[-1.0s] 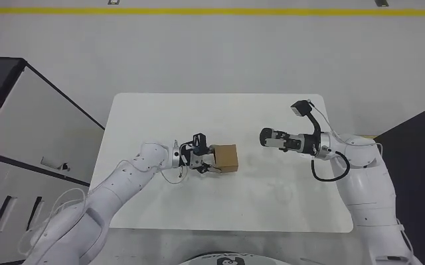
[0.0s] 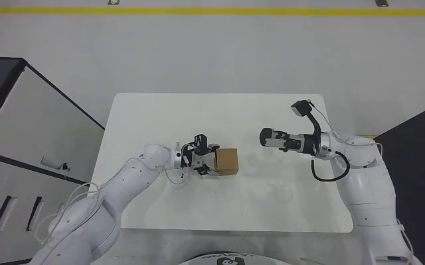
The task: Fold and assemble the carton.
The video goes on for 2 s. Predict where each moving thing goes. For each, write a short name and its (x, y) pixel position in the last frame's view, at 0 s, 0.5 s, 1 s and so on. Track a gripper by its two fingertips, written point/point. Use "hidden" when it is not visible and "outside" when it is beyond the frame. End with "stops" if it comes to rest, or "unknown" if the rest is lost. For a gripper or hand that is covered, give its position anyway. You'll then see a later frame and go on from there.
robot's left gripper: (218, 145)/(220, 177) (205, 134)/(208, 169) (181, 129)/(186, 169) (171, 135)/(176, 177) (171, 135)/(176, 177)

